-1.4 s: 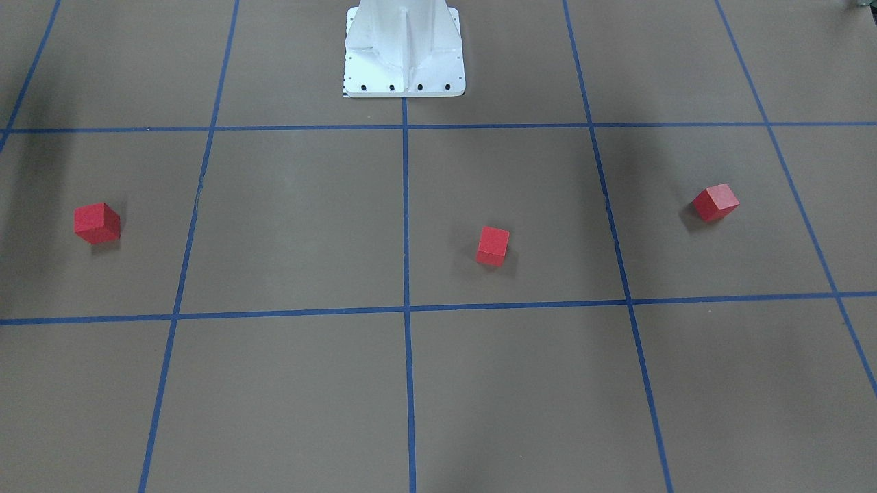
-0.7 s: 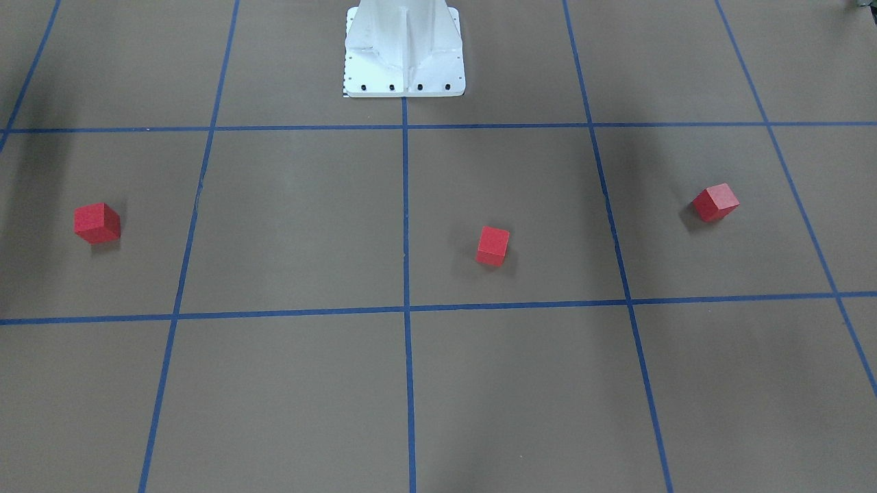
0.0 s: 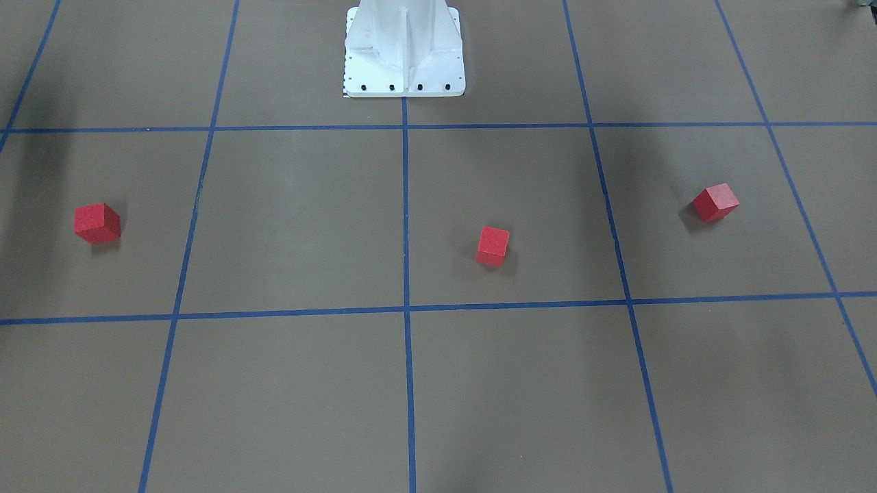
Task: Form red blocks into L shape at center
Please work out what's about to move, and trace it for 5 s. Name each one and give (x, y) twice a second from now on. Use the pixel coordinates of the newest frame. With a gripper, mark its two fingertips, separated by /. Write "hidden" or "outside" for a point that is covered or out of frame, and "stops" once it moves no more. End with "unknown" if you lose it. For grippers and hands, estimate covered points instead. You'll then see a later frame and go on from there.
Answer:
robot's left gripper: outside outside/(857, 203) (738, 235)/(681, 228) (602, 231)/(549, 232) (534, 238)/(483, 238) (519, 253)/(470, 251) (516, 252)/(468, 249) (514, 250)/(467, 248) (511, 246)/(465, 243) (507, 242)/(472, 240) (501, 241)/(475, 239)

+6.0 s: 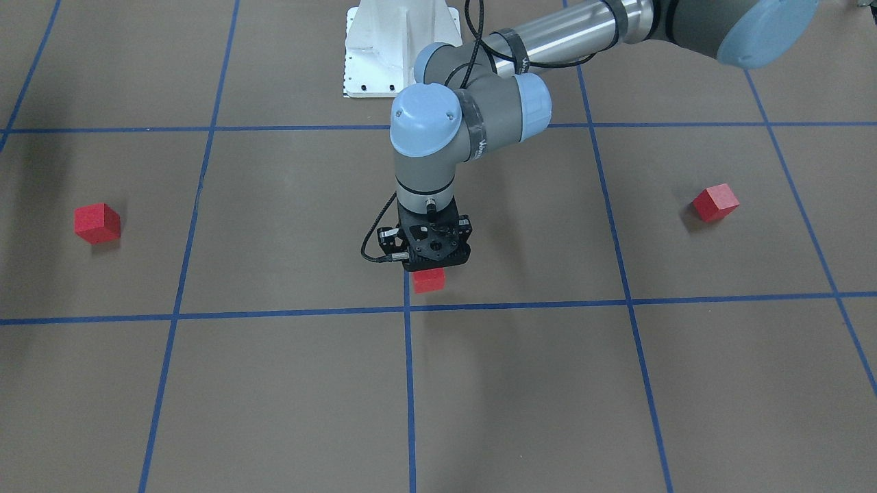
red block: (428, 274) (417, 279) (413, 280) (410, 278) stops
robot's left gripper: (441, 262)/(412, 266) (428, 271)/(400, 275) (424, 270)/(397, 273) (421, 268)/(393, 271) (416, 266)/(388, 269) (418, 267)/(390, 269) (420, 268)/(391, 270) (428, 268)/(382, 270) (441, 267)/(386, 271) (456, 267)/(398, 272) (469, 259)/(413, 264)
robot's right gripper: outside outside outside outside outside outside outside outside outside (11, 228)/outside (70, 222)/(14, 230)

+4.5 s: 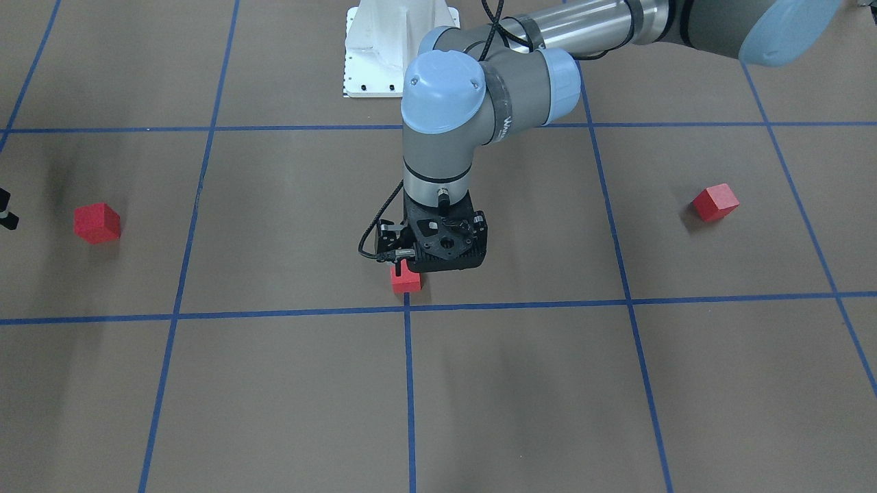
red block: (97, 223) (97, 223) (97, 223) (97, 223) (97, 223) (97, 223) (97, 223) (135, 228) (173, 233) (231, 232) (345, 216)
robot's left gripper: (456, 267)/(398, 272) (469, 259)/(413, 264) (476, 258)/(420, 263) (476, 258)/(421, 263) (475, 257)/(420, 262) (474, 256)/(418, 262) (473, 255)/(418, 261) (474, 251)/(418, 256) (528, 250)/(472, 253) (648, 271)/(590, 272) (741, 288)/(679, 288)
robot's right gripper: (11, 228)/outside (70, 222)/(14, 230) (97, 213)/(44, 221) (112, 212)/(60, 220) (112, 214)/(60, 224) (120, 216)/(69, 226) (120, 220)/(82, 228) (112, 219)/(82, 226) (140, 233)/(108, 241) (253, 223)/(222, 233) (373, 203)/(345, 210)

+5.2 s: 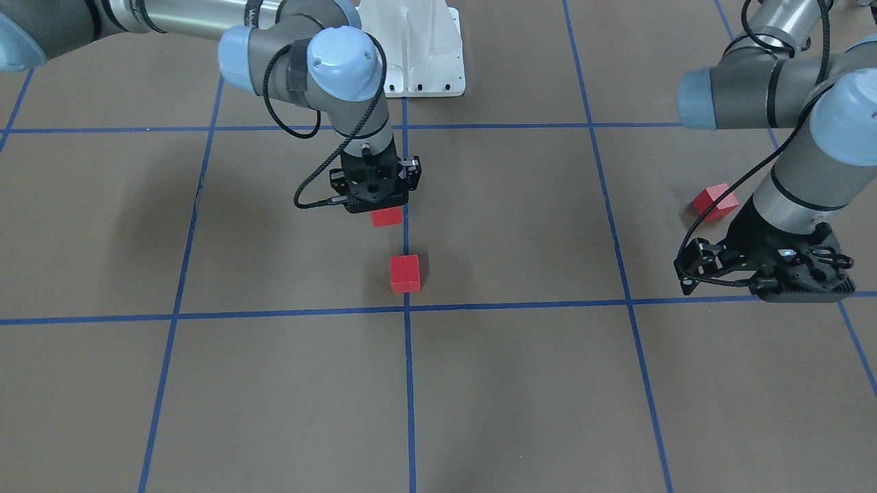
red block: (386, 210) (407, 220) (413, 227) (409, 234) (407, 238) (406, 241) stops
robot's right gripper: (399, 204)/(370, 209) (429, 218)/(401, 221) (425, 226)/(397, 228) (422, 229)/(395, 231) (418, 235)/(391, 237) (418, 240)/(390, 241) (418, 242)/(390, 244) stops

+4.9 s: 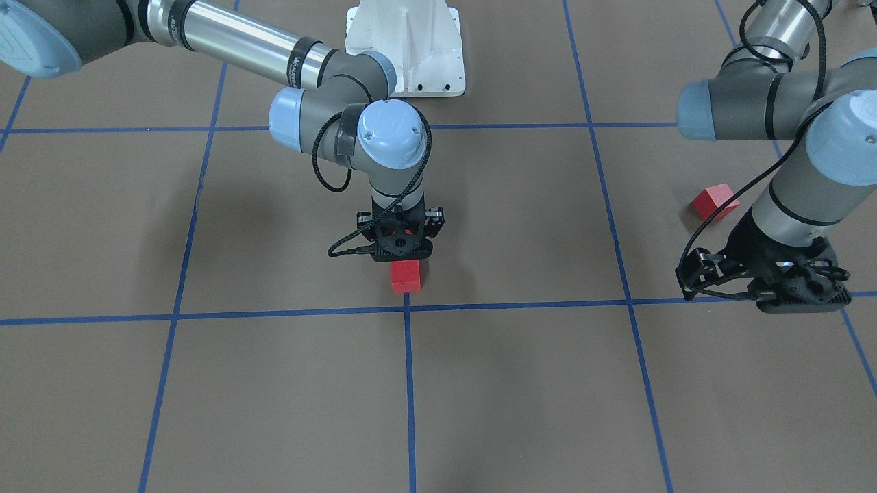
robot's left gripper: (748, 294)/(688, 295) (749, 294)/(688, 295) (749, 293)/(689, 294) (749, 293)/(689, 294) (754, 291)/(693, 292) (784, 272)/(726, 271) (803, 238)/(758, 247) (779, 226)/(740, 241) (757, 202)/(720, 216) (754, 197)/(716, 211) (745, 195)/(707, 208)
robot's right gripper: (418, 246)/(390, 249) (418, 247)/(390, 249) (421, 246)/(388, 249) (427, 249)/(387, 253) (430, 242)/(376, 245) (368, 242)/(306, 242) (241, 292)/(173, 299) (213, 300)/(144, 310) stops

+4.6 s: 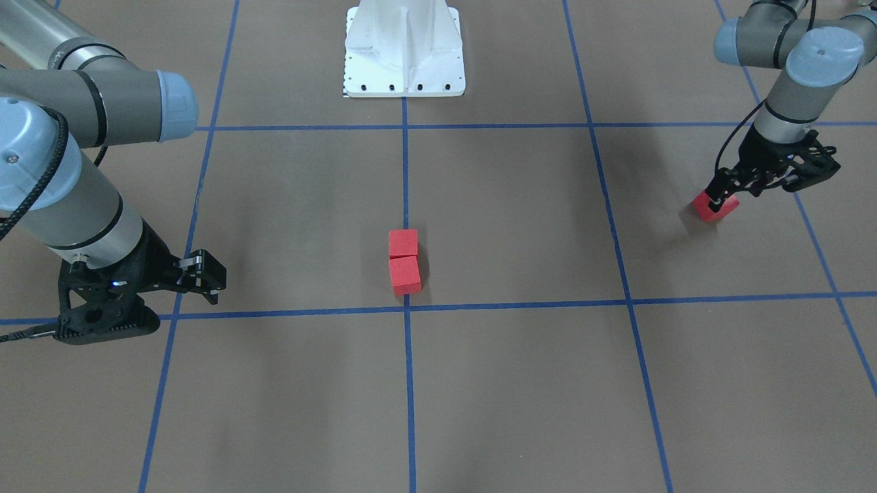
red block: (715, 203) (715, 203) (715, 203) (715, 203) (713, 203) (692, 210) (634, 230) (579, 251) (526, 274) (483, 288) (467, 278)
robot's left gripper: (752, 196)/(714, 210) (742, 194)/(704, 208) (734, 193)/(696, 205) (730, 194)/(695, 205) (723, 198)/(700, 206) (714, 203)/(690, 207) (663, 229)/(636, 234) (563, 246)/(541, 265) (513, 280)/(504, 306) (485, 277)/(482, 304) (465, 262)/(461, 289)
robot's right gripper: (213, 300)/(145, 310) (214, 300)/(145, 310) (214, 299)/(146, 310) (216, 299)/(148, 308) (216, 298)/(148, 308) (216, 299)/(148, 309) (211, 301)/(144, 310) (208, 303)/(141, 312) (201, 305)/(133, 313) (192, 307)/(122, 315) (193, 305)/(123, 313)

